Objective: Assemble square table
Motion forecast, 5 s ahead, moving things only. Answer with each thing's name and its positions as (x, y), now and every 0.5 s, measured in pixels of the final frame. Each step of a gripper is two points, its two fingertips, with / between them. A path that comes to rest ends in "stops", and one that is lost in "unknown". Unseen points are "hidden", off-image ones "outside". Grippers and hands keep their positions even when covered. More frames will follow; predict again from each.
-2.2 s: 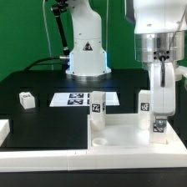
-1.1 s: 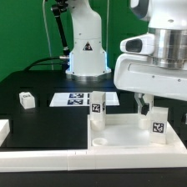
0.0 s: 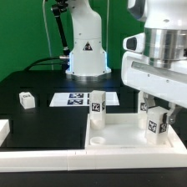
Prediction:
gripper: (155, 116)/(168, 121) (162, 116)/(163, 122) (162, 116)/(164, 124) (159, 116)/(183, 125) (147, 120)/(182, 123) (153, 121)/(172, 123) (151, 121)/(165, 124) (148, 120)/(155, 125) (152, 119)/(154, 125) (156, 119)/(152, 124) (156, 117)/(150, 127)

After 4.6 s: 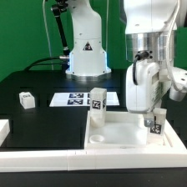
gripper: (155, 119)/(152, 124) (156, 116)/(150, 127) (143, 101)/(141, 109) (137, 100)/(137, 108) (103, 87)/(113, 90) (90, 87)/(112, 89) (35, 85)/(60, 86) (29, 86)/(57, 87) (27, 96)/(52, 95) (24, 96)/(48, 95) (19, 100)/(42, 98)

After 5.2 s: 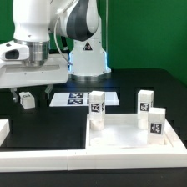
white table leg: (27, 100) (27, 100) (27, 100) (27, 100) (27, 100) (27, 99) (29, 97) (32, 90) (38, 75) (39, 73) (58, 75)
gripper: (19, 101)/(42, 99) (29, 108)/(51, 104) (20, 101)/(42, 96) (18, 105)/(40, 100) (16, 105)/(37, 100) (22, 103)/(31, 101) (23, 100)/(32, 98) (26, 91)/(36, 89) (37, 81)/(49, 79) (32, 72)/(44, 71) (55, 73)/(68, 72)

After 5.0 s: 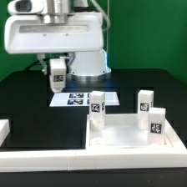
white table leg: (58, 75) (51, 65) (56, 71) (72, 83) (87, 95) (84, 103) (94, 115) (100, 120) (100, 120) (100, 121) (99, 123)
gripper: (55, 73)/(68, 72) (47, 60)/(61, 62) (52, 67)/(67, 69) (112, 78)/(128, 77) (89, 81)/(105, 81) (75, 97)/(91, 98) (86, 110)/(102, 111) (92, 115)/(107, 116) (92, 114)/(108, 115) (92, 117)/(107, 117) (91, 119)/(106, 120)

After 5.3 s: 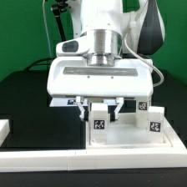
white table leg: (99, 124) (99, 124) (99, 124) (99, 124) (99, 124) (98, 124) (97, 124) (99, 124) (102, 124) (104, 124) (104, 124)
gripper: (90, 120)/(108, 121) (82, 120)/(116, 122) (81, 115)/(116, 115) (85, 116)/(120, 113) (78, 122)/(113, 118) (80, 122)/(113, 119) (89, 121)/(104, 120) (91, 119)/(102, 122) (103, 118)/(105, 124) (92, 116)/(113, 124) (84, 120)/(117, 123)

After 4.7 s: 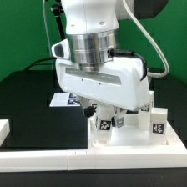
white table leg: (104, 124) (104, 124) (100, 124) (100, 124) stops
gripper: (91, 117)/(115, 125) (81, 120)/(115, 121) (91, 121)/(106, 122) (94, 120)/(102, 124) (98, 120)/(99, 126) (92, 119)/(114, 127) (86, 121)/(120, 122) (90, 122)/(110, 123) (91, 121)/(103, 125) (91, 120)/(93, 126) (91, 118)/(101, 127)

